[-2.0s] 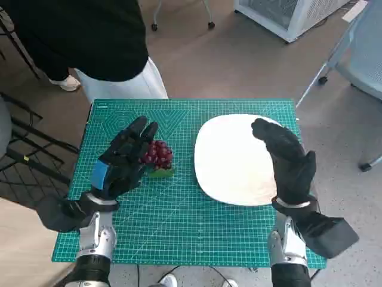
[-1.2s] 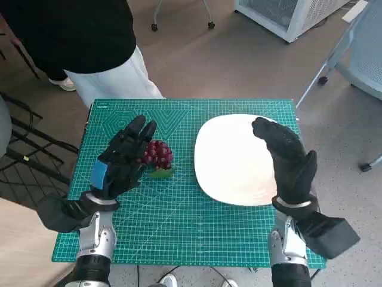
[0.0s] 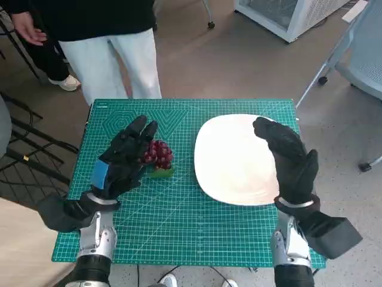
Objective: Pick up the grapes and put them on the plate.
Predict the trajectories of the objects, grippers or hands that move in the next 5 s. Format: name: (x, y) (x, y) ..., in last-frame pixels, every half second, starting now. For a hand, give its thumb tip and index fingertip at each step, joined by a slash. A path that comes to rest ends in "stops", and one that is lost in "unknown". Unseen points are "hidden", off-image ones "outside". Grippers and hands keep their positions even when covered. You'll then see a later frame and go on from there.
left black-gloved robot hand: (146, 166)/(156, 123) (151, 168)/(152, 113) (155, 171)/(153, 109) (156, 172)/(159, 112) (156, 173)/(163, 116) (156, 172)/(164, 125) (159, 178)/(164, 132) (159, 176)/(165, 131) (156, 168)/(164, 129) (156, 166)/(162, 133) (156, 166)/(162, 134)
human hand on the left: (45, 35)/(42, 44) (52, 38)/(51, 46) (56, 41)/(56, 47) outside outside outside outside outside outside outside outside
human hand on the right: outside outside outside outside outside outside outside (132, 14)/(138, 20) (138, 22)/(143, 27) (142, 41)/(146, 49) (149, 47)/(154, 54)

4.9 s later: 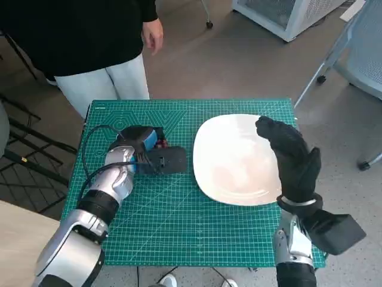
bunch of red grapes: (151, 154) (151, 154) (151, 154) (151, 151) (153, 147) (153, 144) (168, 144) (193, 144) (219, 143) (246, 142) (242, 149)
left black-gloved robot hand: (156, 166)/(162, 134) (156, 165)/(162, 134) (156, 165)/(164, 135) (157, 163)/(166, 132) (160, 158)/(169, 127) (160, 157)/(169, 123) (175, 158)/(185, 121) (200, 156)/(212, 121) (227, 155)/(240, 122) (254, 153)/(268, 123) (252, 158)/(267, 126)
right black-gloved robot hand: (316, 149)/(261, 118) (316, 148)/(261, 118) (316, 147)/(261, 117) (317, 146)/(262, 115) (319, 144)/(264, 114) (320, 144)/(264, 113) (322, 144)/(266, 113) (331, 148)/(274, 114) (342, 153)/(283, 116) (352, 158)/(292, 117) (353, 157)/(292, 117)

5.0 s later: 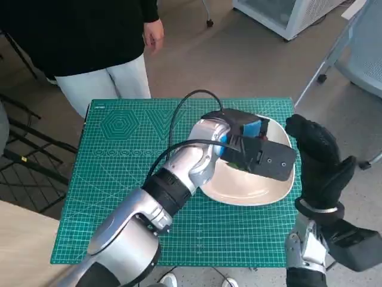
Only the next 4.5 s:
bunch of red grapes: (242, 149) (241, 155) (239, 161) (238, 166) stops
left black-gloved robot hand: (252, 158)/(267, 126) (243, 152)/(256, 112) (234, 147)/(246, 99) (224, 142)/(235, 86) (182, 141)/(183, 91) (147, 144)/(143, 97) (146, 152)/(147, 103) (149, 153)/(149, 106) (155, 156)/(153, 110) (160, 157)/(157, 112)
right black-gloved robot hand: (353, 157)/(292, 117) (349, 156)/(290, 116) (346, 154)/(288, 116) (342, 152)/(285, 115) (338, 151)/(281, 114) (334, 148)/(278, 112) (331, 145)/(273, 111) (328, 145)/(271, 111) stops
human hand on the right: (149, 47)/(154, 55) (148, 47)/(153, 55) (147, 47)/(153, 55) (147, 47)/(152, 54) (131, 52)/(138, 59) (86, 47)/(91, 57) (2, 10)/(1, 20) outside outside outside

